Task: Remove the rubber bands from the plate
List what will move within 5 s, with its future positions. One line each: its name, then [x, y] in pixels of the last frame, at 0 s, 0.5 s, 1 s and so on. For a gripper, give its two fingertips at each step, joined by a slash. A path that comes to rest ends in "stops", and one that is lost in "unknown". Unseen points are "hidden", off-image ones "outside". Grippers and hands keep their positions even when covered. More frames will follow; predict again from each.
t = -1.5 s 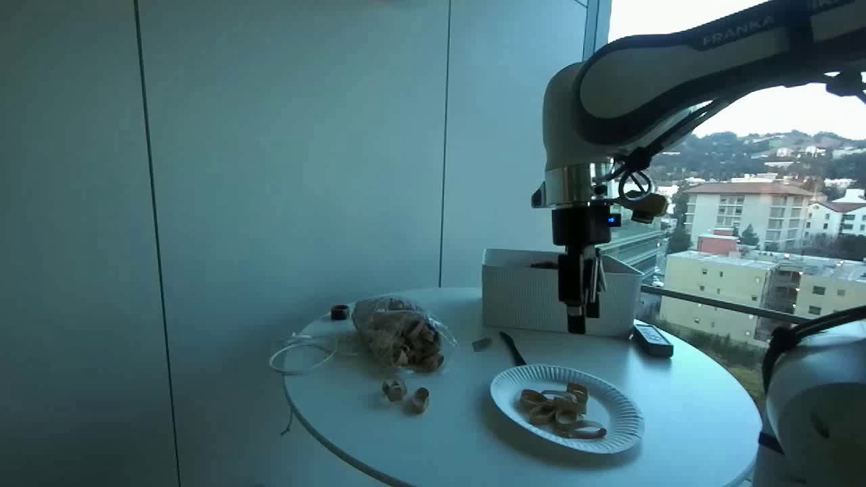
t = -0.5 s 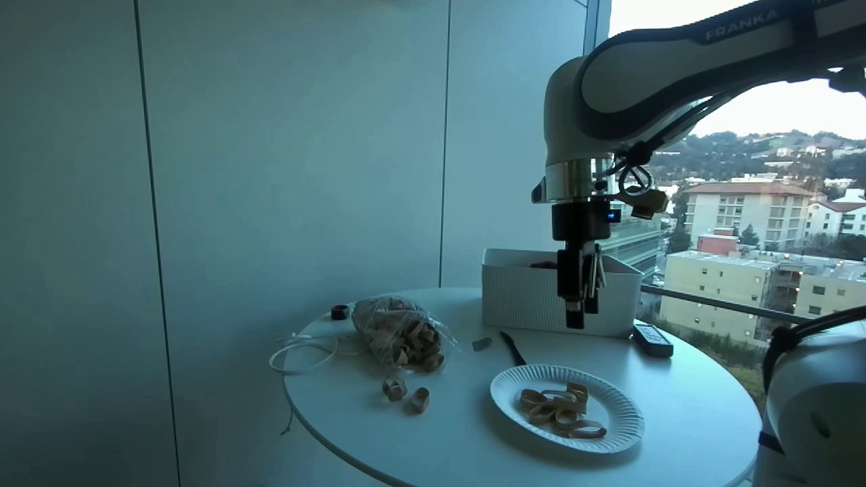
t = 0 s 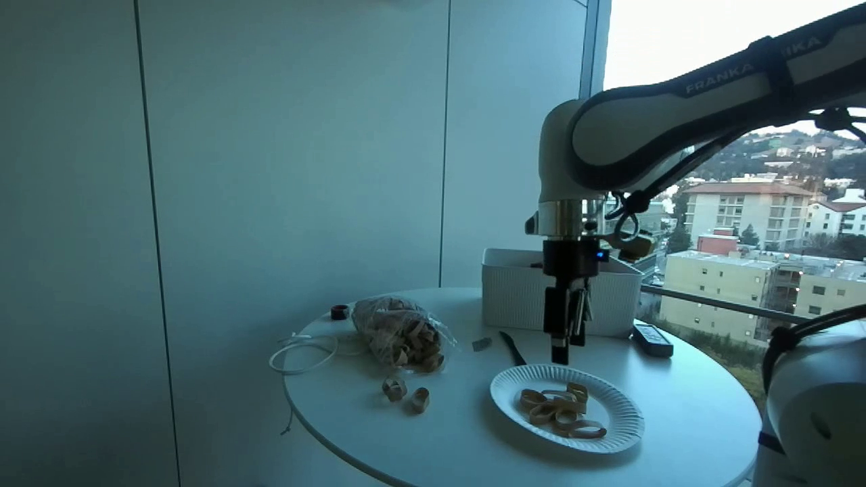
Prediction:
tan rubber band: [576, 392] [576, 392] [576, 392] [576, 391] [573, 389] [568, 389] [568, 380] [561, 359] [528, 363] [492, 382] [478, 388]
tan rubber band: [558, 398] [558, 398] [558, 398] [558, 397] [558, 395] [559, 392] [561, 383] [555, 364] [522, 369] [485, 391] [471, 398]
gripper: [577, 344]/[562, 361] [559, 345]/[535, 361] [572, 364]/[543, 378] [580, 381]/[547, 394] [581, 395]/[549, 405] [575, 399]/[561, 402] [567, 389]/[566, 389] [557, 357]/[557, 357] [525, 364]/[525, 364] [462, 386]/[462, 386] [444, 389]/[441, 399]

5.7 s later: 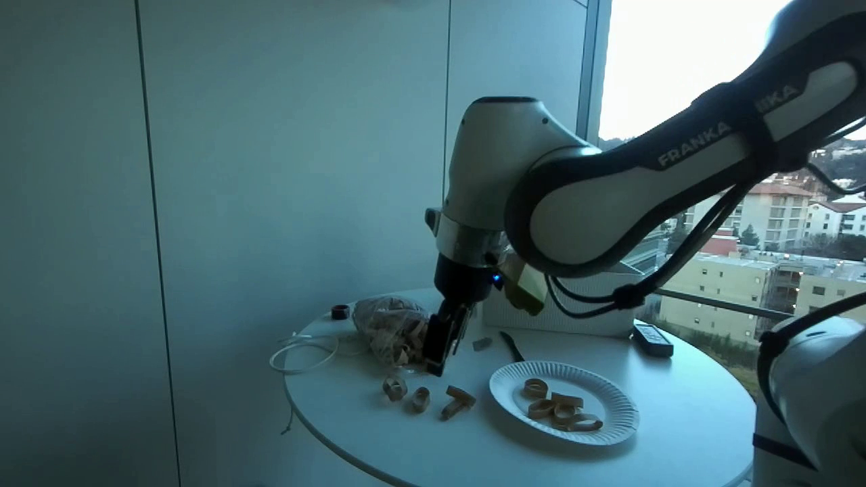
tan rubber band: [541, 409] [541, 409] [541, 409] [541, 409] [541, 409] [541, 410] [555, 414] [562, 413] [551, 394] [505, 386] [455, 381]
tan rubber band: [566, 406] [566, 406] [566, 406] [566, 406] [566, 406] [566, 406] [571, 409] [572, 414] [564, 395] [518, 385] [466, 377]
gripper: [456, 335]/[436, 370] [547, 331]/[520, 356] [579, 358]/[544, 373] [561, 368]/[523, 378] [575, 384]/[533, 393] [584, 394]/[539, 403] [582, 405]/[556, 410] [571, 407]/[568, 407] [560, 386]/[557, 386] [521, 358]/[518, 359] [455, 363]/[453, 365]

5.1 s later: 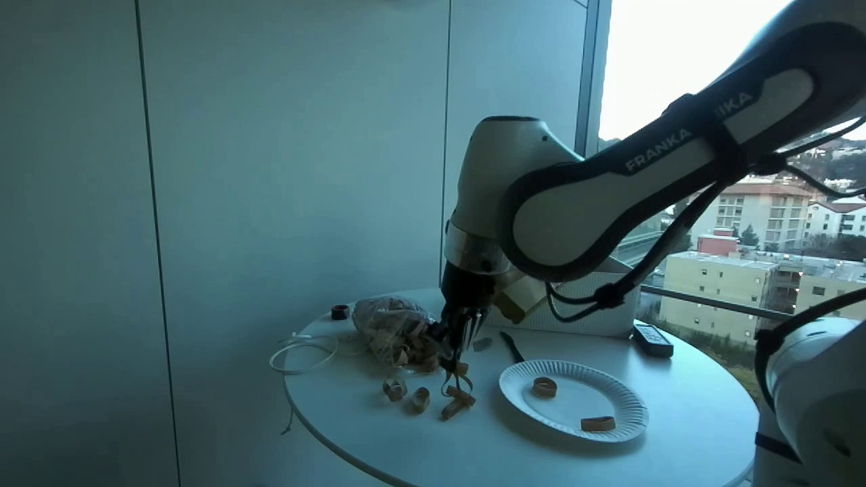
tan rubber band: [448, 380] [429, 395] [422, 399] stops
tan rubber band: [459, 376] [438, 389] [432, 393] stops
tan rubber band: [544, 387] [544, 387] [544, 387] [544, 387] [544, 387] [544, 387] [540, 387] [537, 386] [518, 383] [495, 379] [471, 389]
tan rubber band: [597, 423] [597, 423] [597, 423] [597, 423] [597, 423] [597, 423] [590, 419] [577, 414] stops
gripper: [448, 365]/[446, 366] [437, 368]/[426, 381] [446, 339]/[419, 369] [522, 337]/[489, 362] [563, 346]/[523, 360] [566, 357]/[524, 365] [556, 381]/[520, 389] [539, 384]/[526, 386] [528, 369]/[523, 370] [490, 364]/[484, 366] [457, 403]/[455, 406]

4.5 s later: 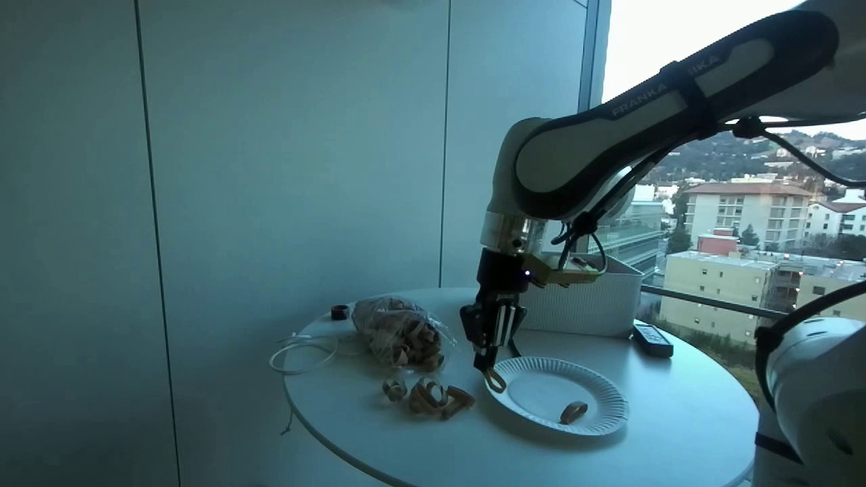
tan rubber band: [494, 379] [470, 390] [445, 400] stops
tan rubber band: [574, 413] [574, 413] [574, 413] [574, 413] [574, 413] [574, 413] [574, 413] [574, 413] [575, 413] [576, 413] [568, 393]
gripper: [487, 366]/[481, 368] [455, 404]/[453, 407] [438, 385]/[431, 398] [463, 355]/[442, 387] [547, 343]/[515, 370] [583, 348]/[557, 371] [610, 351]/[610, 375] [580, 361]/[600, 384] [554, 382]/[588, 402] [559, 402]/[590, 415] [569, 406]/[579, 410]

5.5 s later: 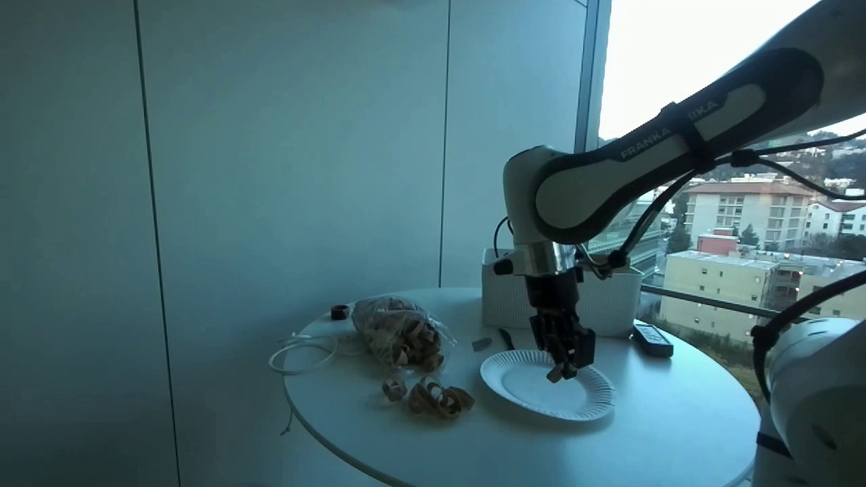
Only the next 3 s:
tan rubber band: [421, 399] [421, 399] [421, 399] [417, 399] [405, 405] stops
tan rubber band: [559, 372] [502, 376] [442, 380] [425, 385] [414, 392] stops
gripper: [567, 376]/[571, 378] [539, 380]/[543, 383] [452, 386]/[454, 391] [433, 375]/[431, 392] [428, 355]/[419, 396] [436, 327]/[420, 368] [497, 348]/[477, 374]

